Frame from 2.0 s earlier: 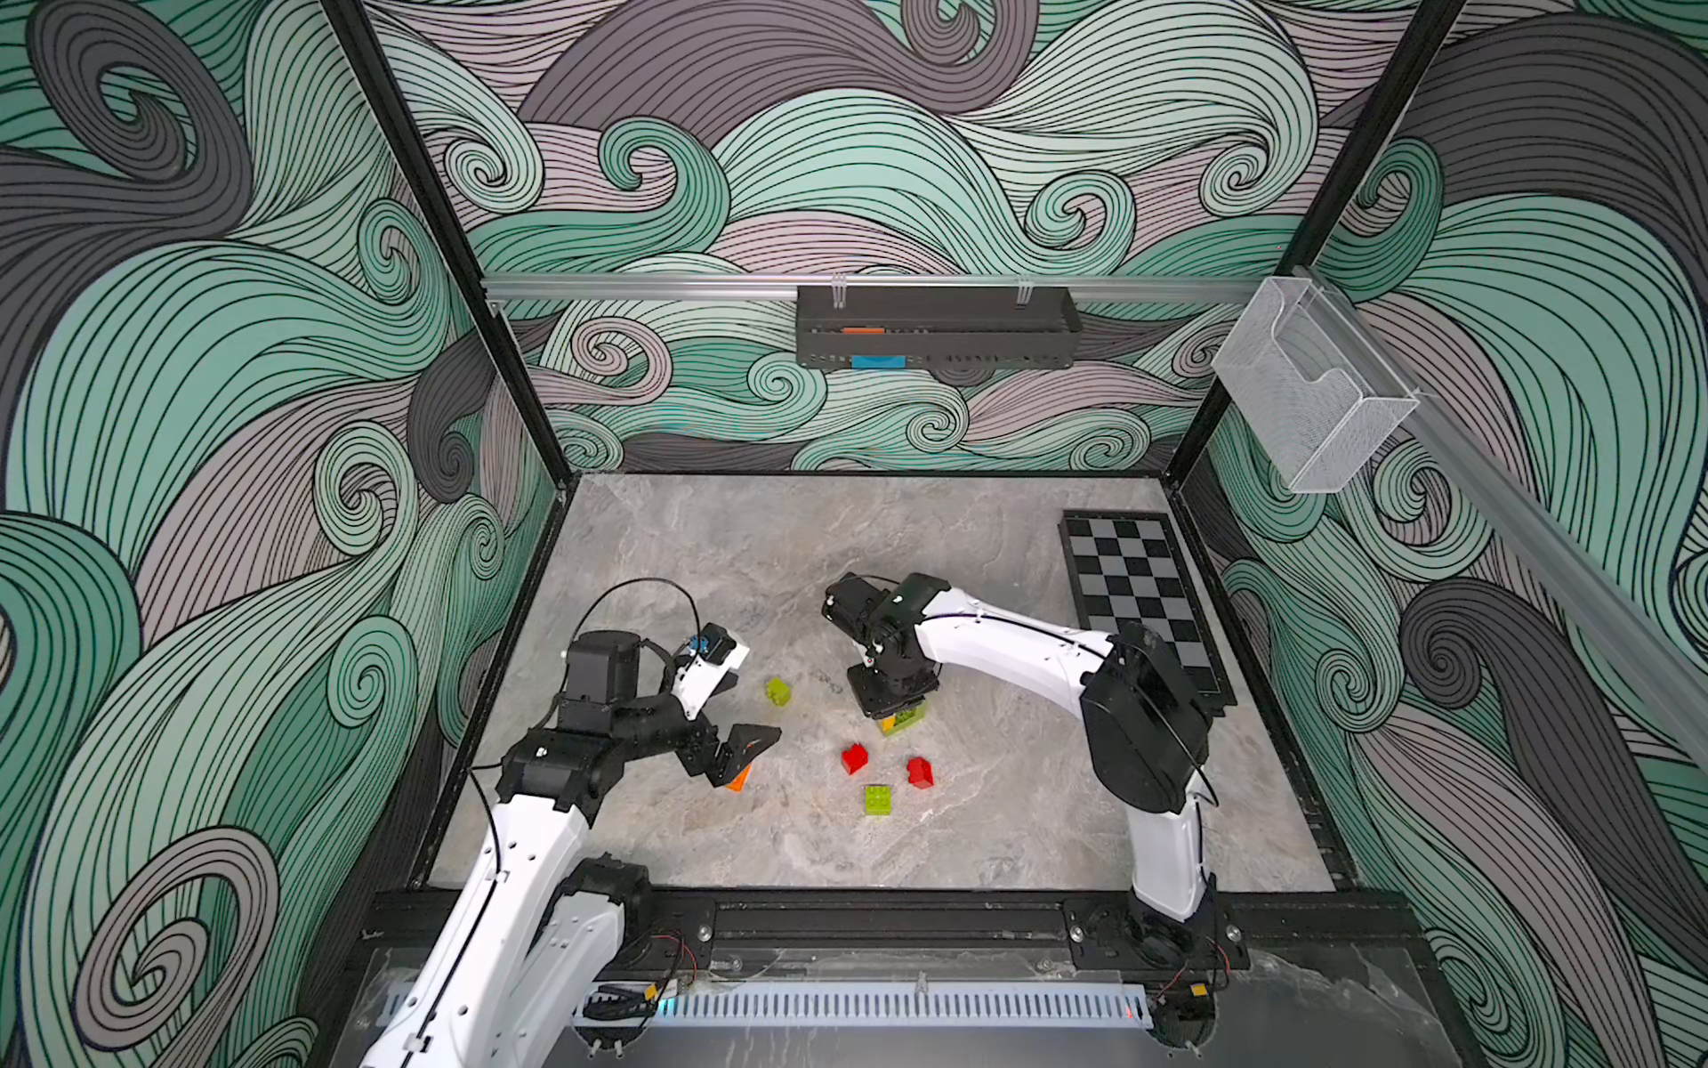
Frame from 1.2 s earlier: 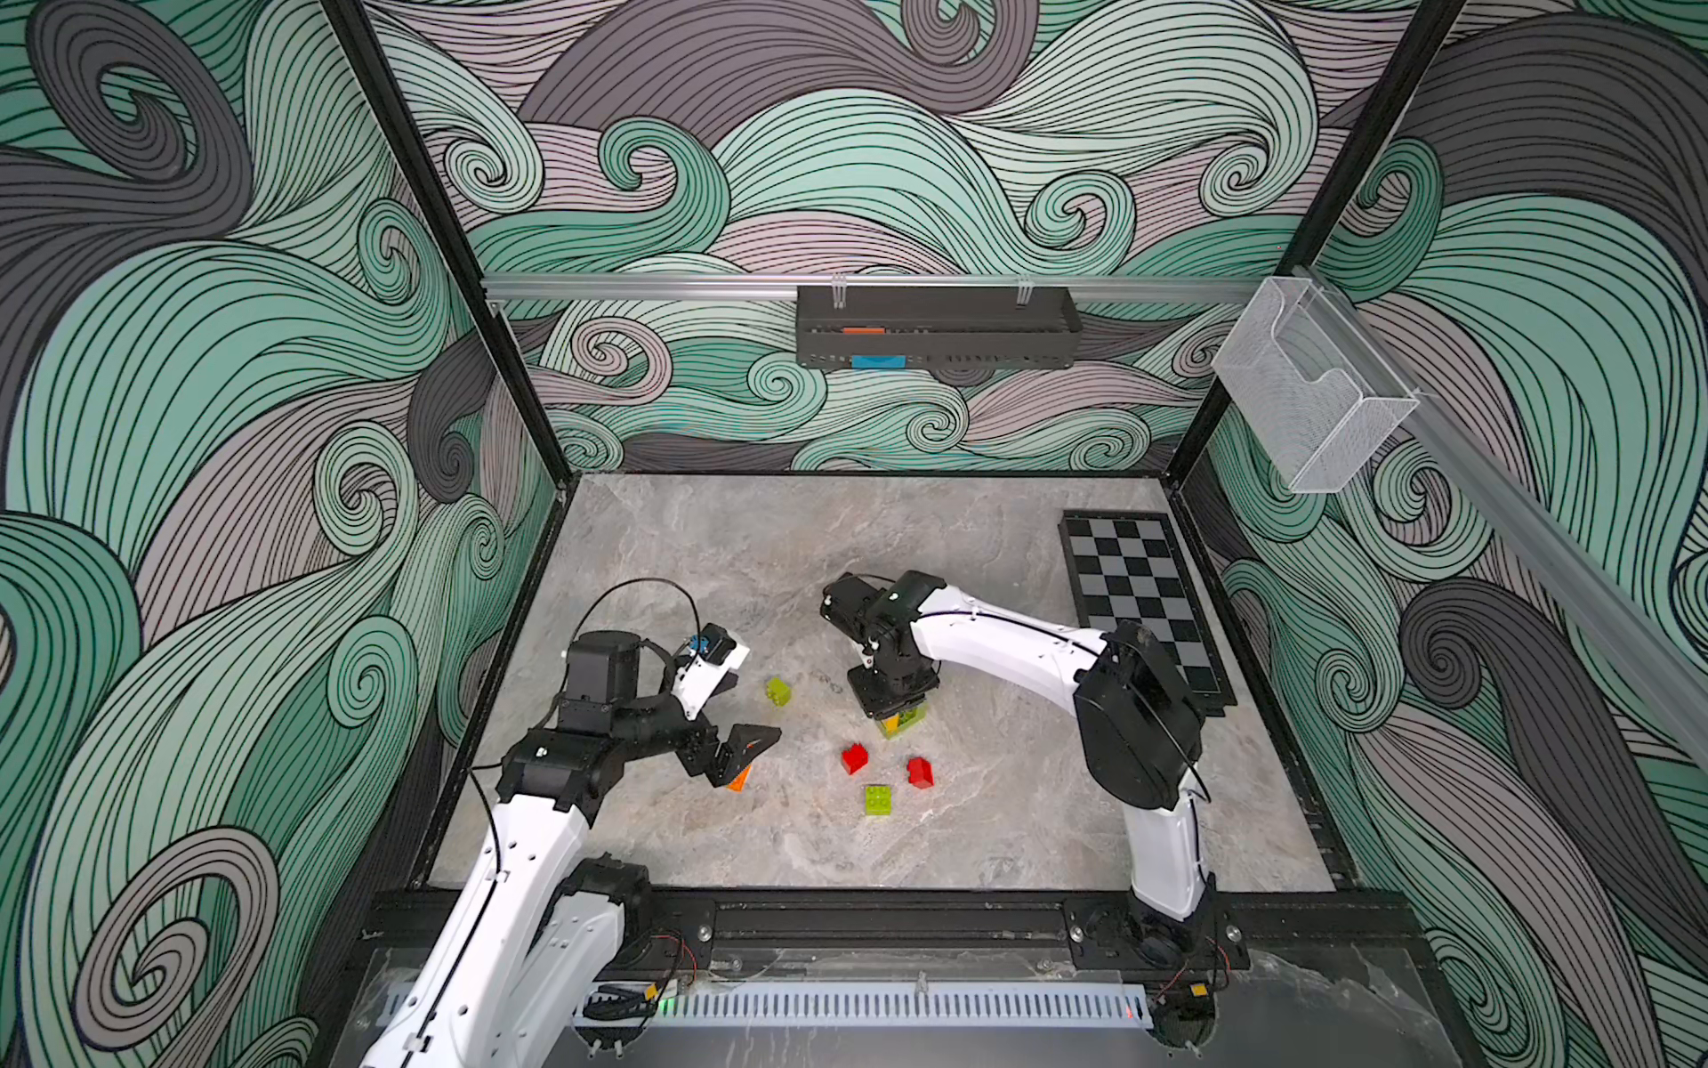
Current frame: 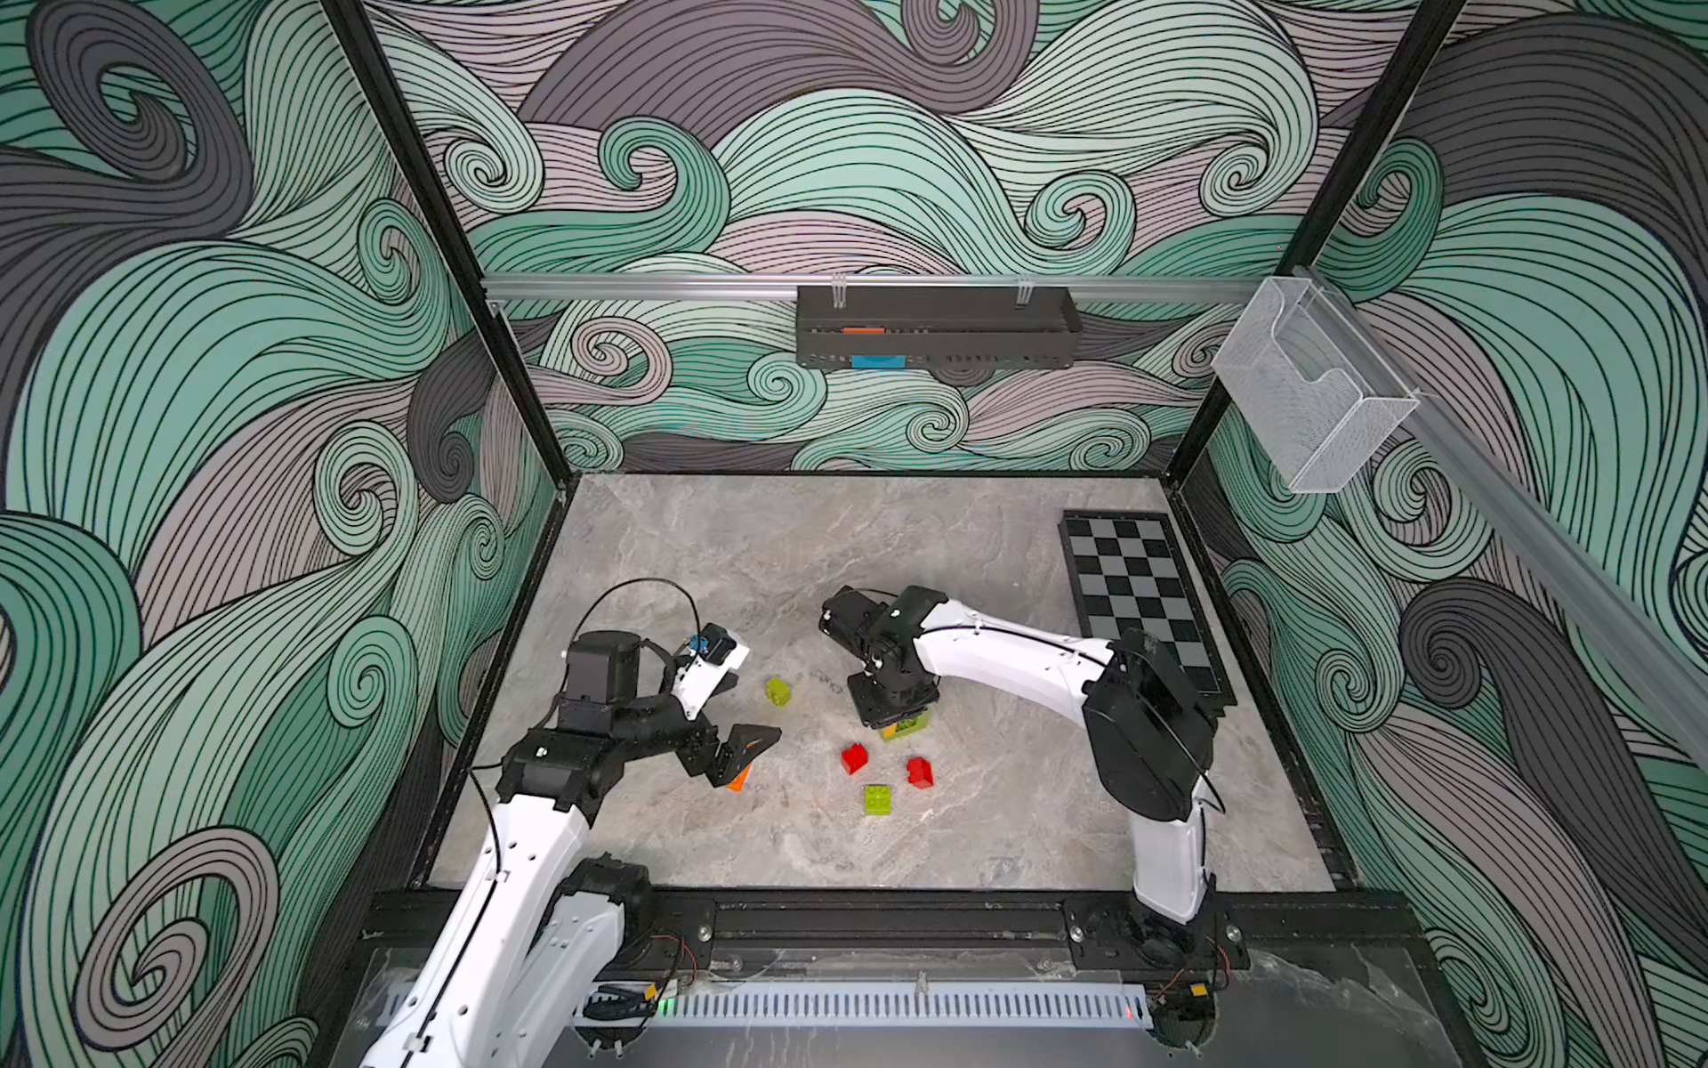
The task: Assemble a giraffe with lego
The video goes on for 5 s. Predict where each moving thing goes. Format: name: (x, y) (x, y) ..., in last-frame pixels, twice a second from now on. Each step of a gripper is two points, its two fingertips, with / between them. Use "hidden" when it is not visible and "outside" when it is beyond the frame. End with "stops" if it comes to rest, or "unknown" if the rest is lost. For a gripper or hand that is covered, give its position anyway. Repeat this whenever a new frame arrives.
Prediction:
green and yellow lego assembly: (902, 724) (902, 724) (925, 695) (931, 644) (912, 596) (911, 581) (910, 577) (901, 588) (908, 637) (918, 700) (889, 700)
robot's left gripper: (737, 680)/(777, 733) (736, 680)/(777, 733) (741, 659)/(782, 713) (785, 626)/(816, 685) (856, 536)/(875, 603) (890, 551)/(892, 623) (899, 570)/(900, 603) (892, 581)/(893, 606) (877, 630)/(880, 655) (904, 684)/(906, 707) (878, 683)/(880, 705)
robot's right gripper: (882, 715)/(891, 712) (882, 713)/(891, 711) (907, 681)/(916, 680) (923, 625)/(932, 627) (922, 579)/(924, 585) (921, 561)/(922, 569) (924, 558)/(924, 566) (946, 553)/(945, 578) (1030, 597)/(1046, 618) (1054, 670)/(1100, 679) (1058, 670)/(1111, 677)

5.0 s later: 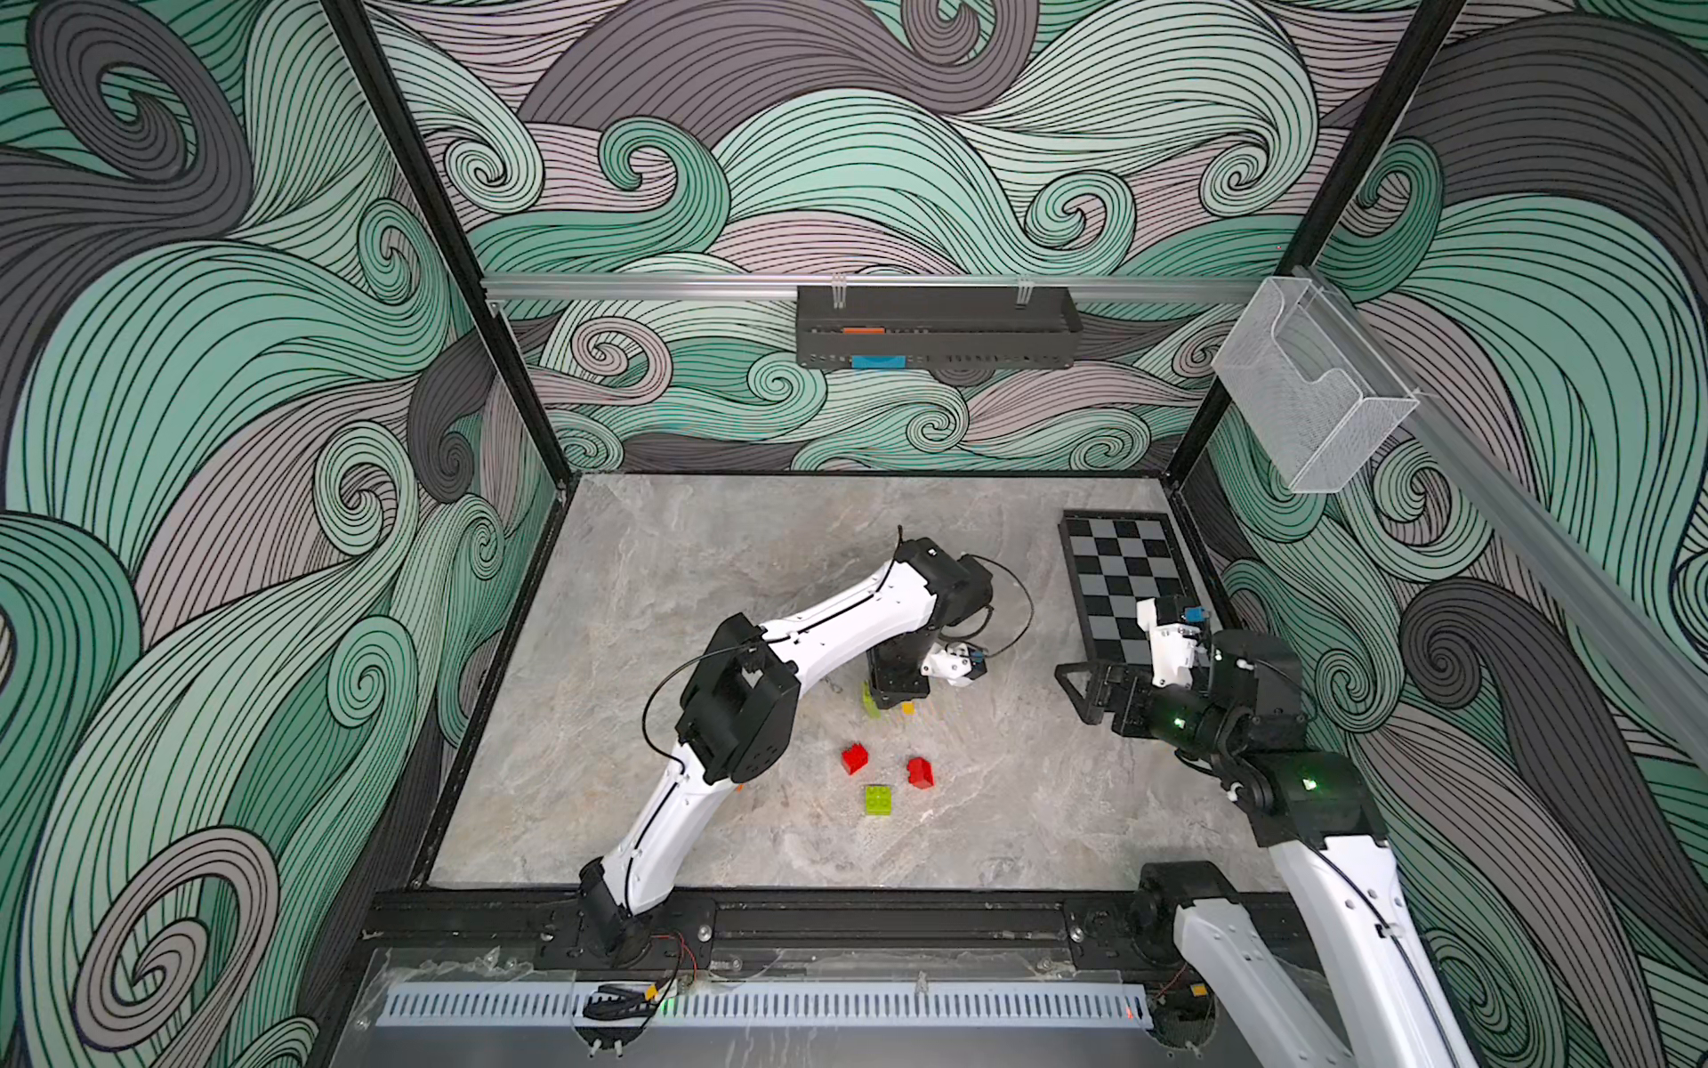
red lego brick: (918, 772) (918, 772) (918, 772) (918, 772) hidden (918, 772) hidden hidden hidden hidden (923, 651)
robot's left gripper: (878, 683)/(880, 705) (871, 692)/(874, 713) (881, 637)/(892, 693) (757, 656)/(795, 711) (722, 683)/(771, 719) (722, 669)/(770, 701) (721, 669)/(769, 700) (721, 669)/(768, 700) (720, 667)/(768, 699) (720, 667)/(767, 700) (750, 619)/(783, 677)
robot's right gripper: (1058, 670)/(1111, 677) (1056, 671)/(1110, 678) (1046, 677)/(1092, 683) (958, 766)/(997, 768) (907, 764)/(950, 758) (913, 764)/(946, 766) (903, 765)/(925, 767) (891, 765)/(928, 760) (914, 782)/(950, 773) (910, 774)/(932, 767) (908, 695)/(924, 698)

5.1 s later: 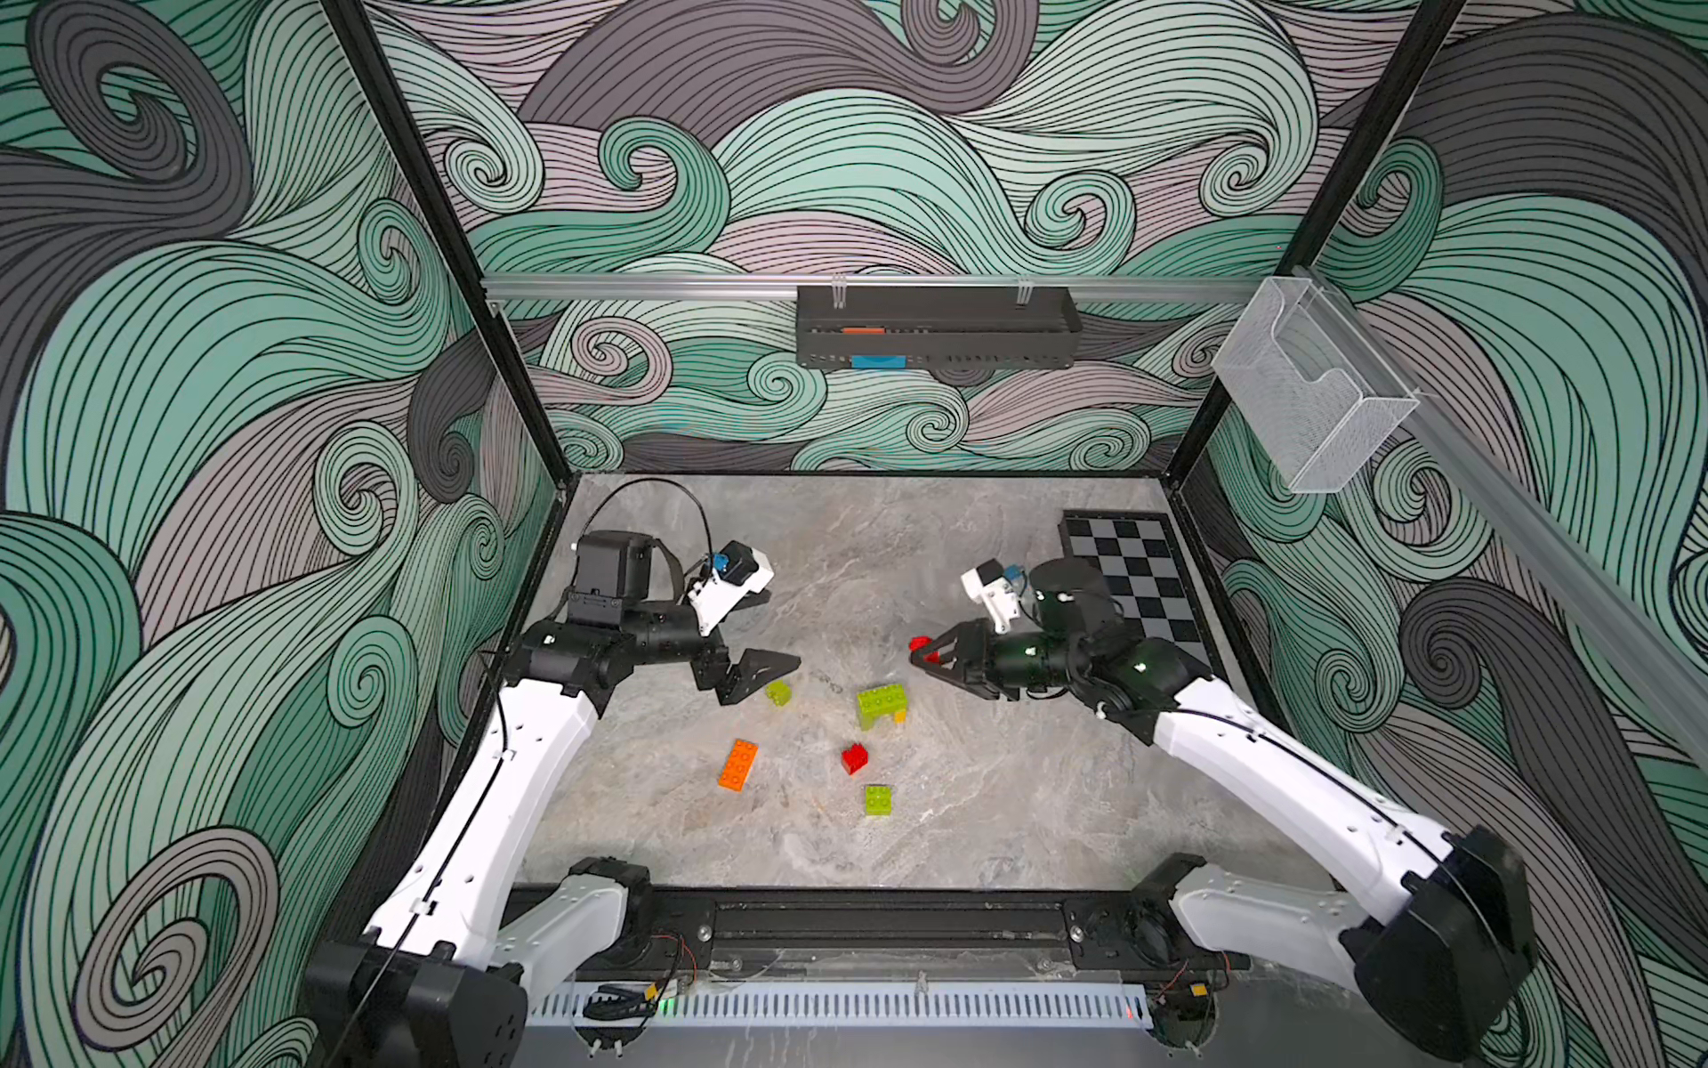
red lego brick: (923, 651) (889, 606) (871, 611) (867, 610) (871, 625) (878, 657) (876, 680) (873, 692) stops
robot's left gripper: (770, 598)/(797, 662) (839, 547)/(847, 624) (864, 563)/(867, 632) (874, 584)/(875, 624) (870, 597)/(872, 623) (877, 645)/(881, 668) (870, 669)/(876, 690) (874, 672)/(880, 692) (867, 687)/(873, 707) stops
robot's right gripper: (912, 659)/(923, 665) (888, 606)/(884, 621) (871, 614)/(864, 630) (870, 613)/(863, 628) (878, 609)/(868, 631) (936, 643)/(949, 656) (968, 701)/(1004, 715) (1013, 693)/(1058, 707) stops

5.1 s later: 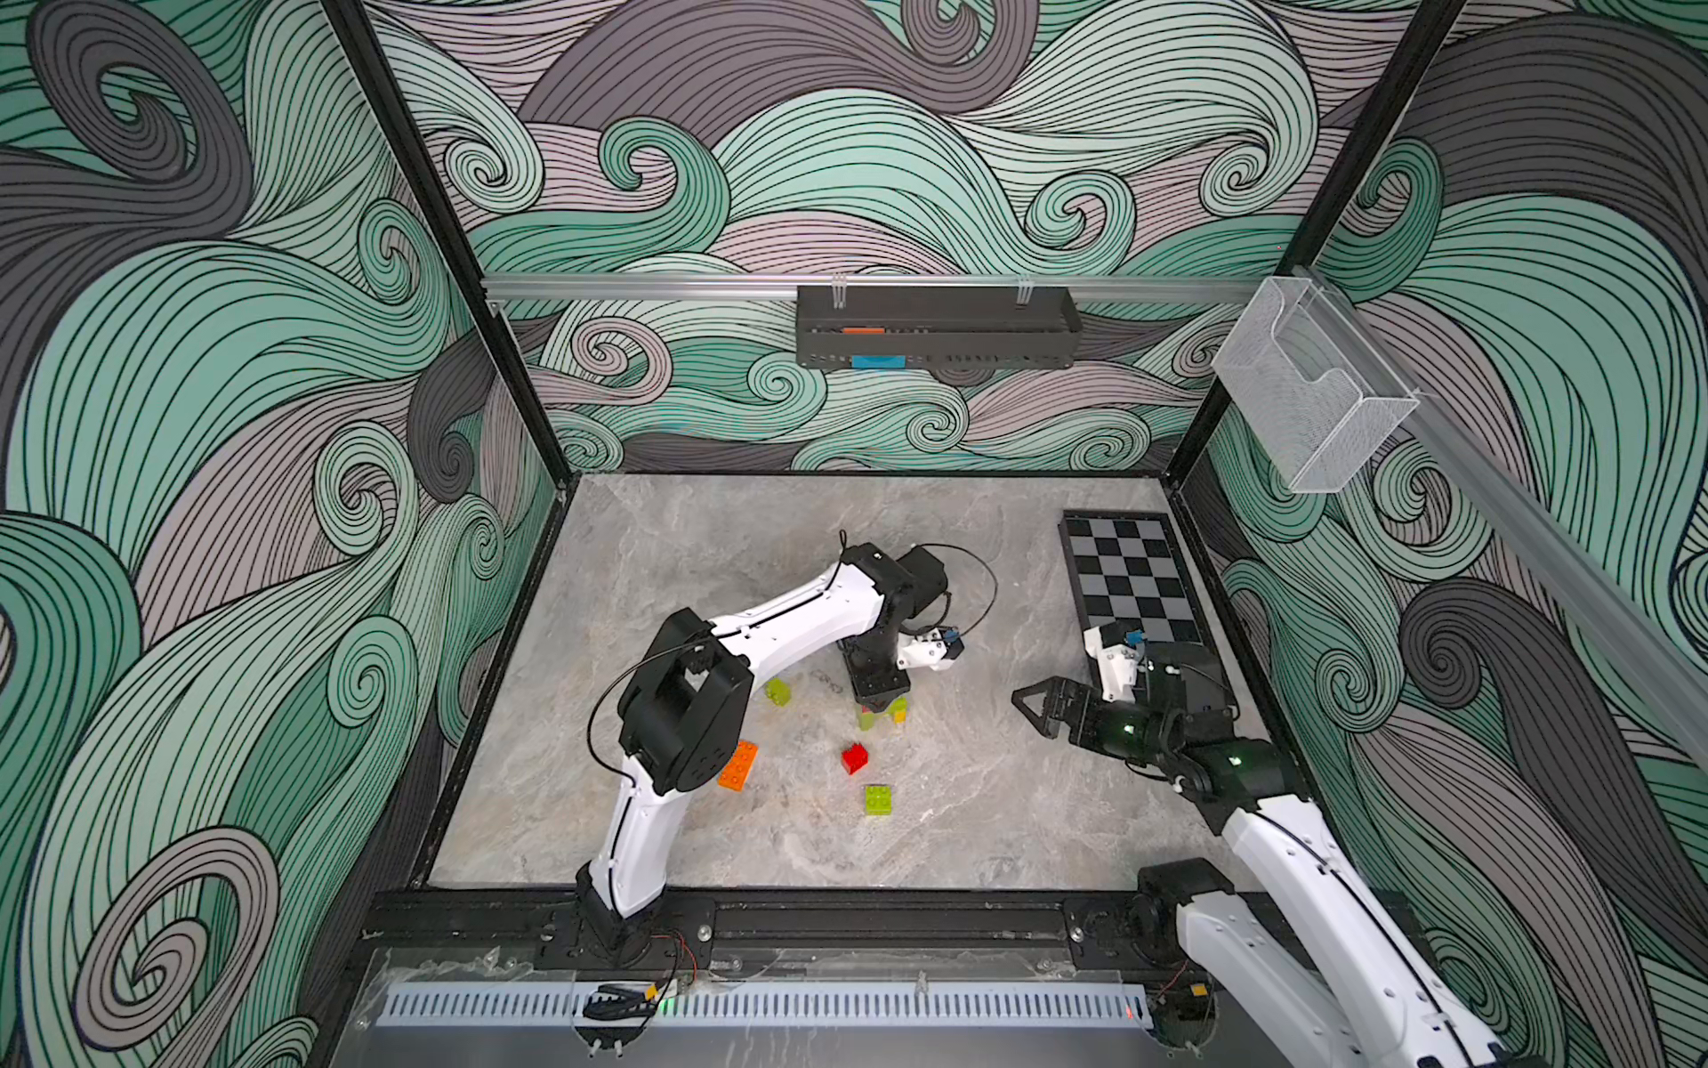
lime green square lego brick: (875, 798) (875, 798) (875, 798) (875, 798) hidden hidden hidden hidden hidden (875, 689) (875, 689)
robot's left gripper: (871, 688)/(878, 708) (874, 688)/(880, 708) (871, 677)/(883, 711) (829, 603)/(859, 670) (708, 643)/(762, 683) (691, 633)/(749, 662) stops
robot's right gripper: (1015, 695)/(1062, 709) (1015, 695)/(1062, 710) (1017, 700)/(1064, 717) (958, 758)/(1009, 760) (853, 793)/(911, 772) (857, 797)/(904, 781) (871, 796)/(892, 790) (864, 726)/(885, 720) (865, 687)/(885, 680) stops

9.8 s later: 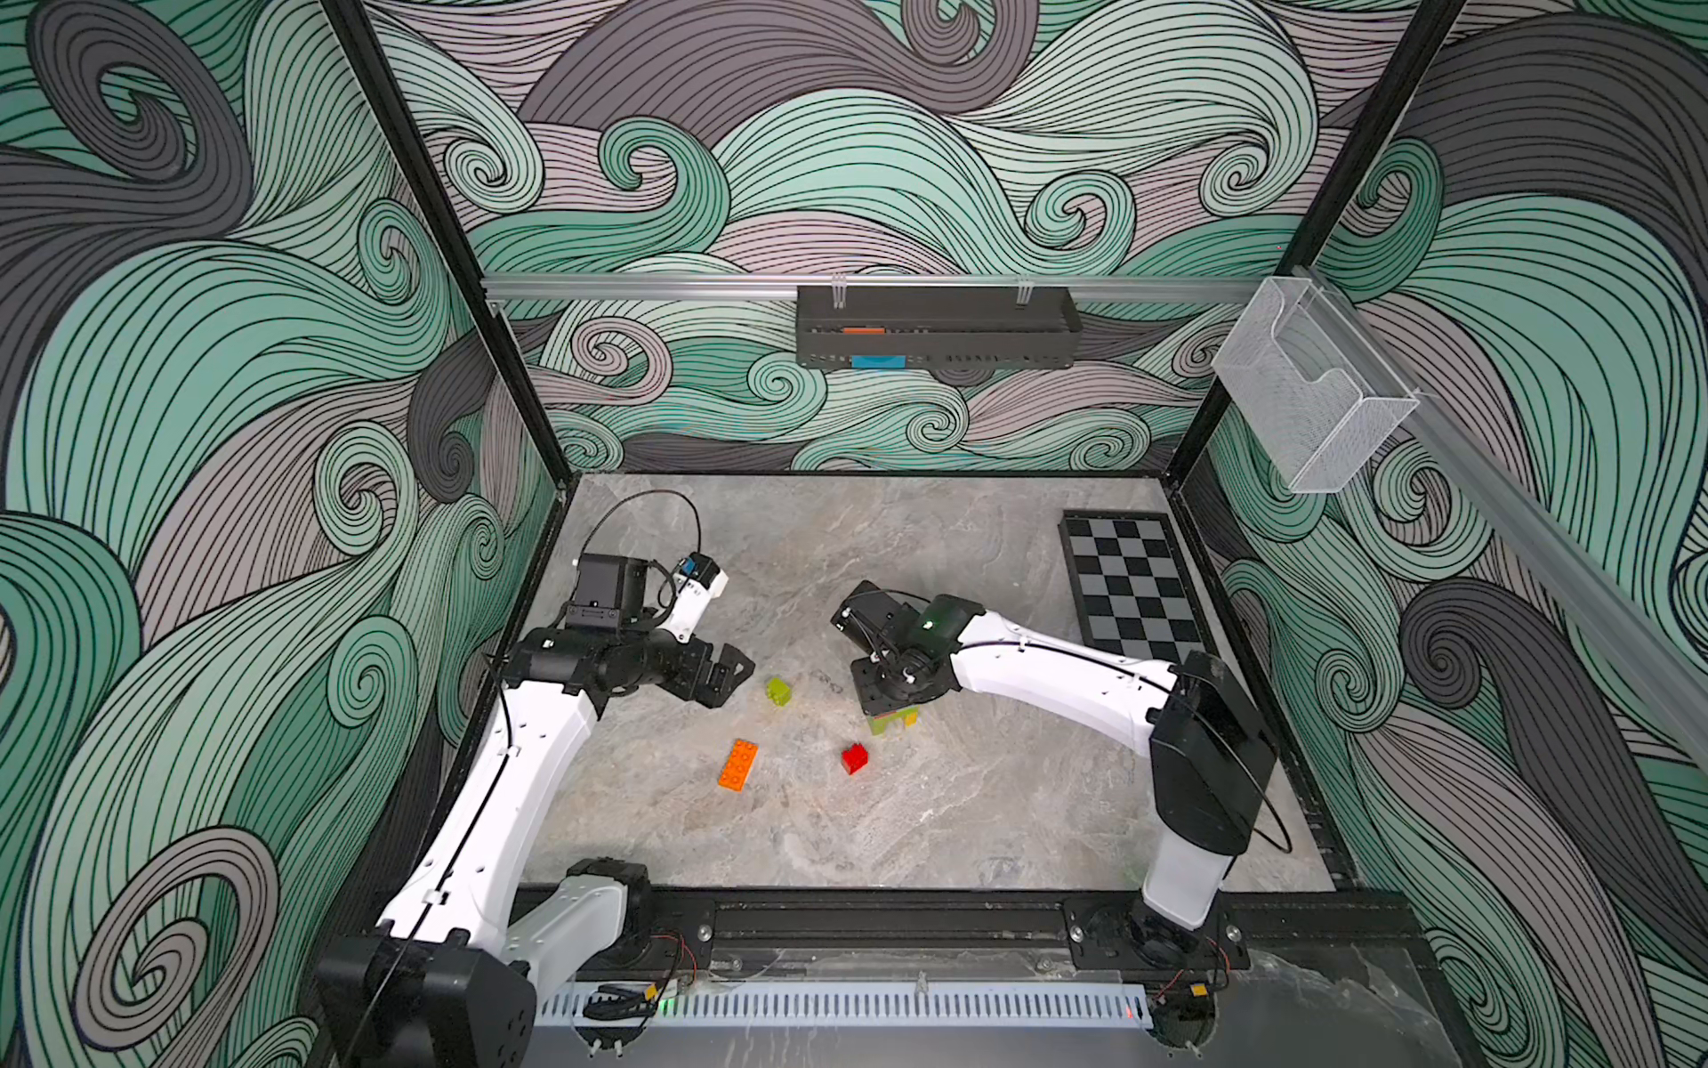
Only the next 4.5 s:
robot's left gripper: (693, 639)/(750, 667) (694, 639)/(750, 668) (694, 639)/(750, 668) (693, 639)/(750, 667) (693, 639)/(750, 667) (693, 639)/(750, 667) (693, 640)/(750, 668) (694, 642)/(750, 668) (626, 634)/(698, 635) (620, 633)/(692, 632)
robot's right gripper: (869, 691)/(890, 686) (858, 689)/(878, 685) (858, 695)/(876, 687) (848, 700)/(867, 691) (851, 701)/(870, 692) (855, 713)/(889, 695) (865, 736)/(904, 712) (819, 763)/(853, 739) (752, 696)/(783, 676) (766, 689)/(791, 674)

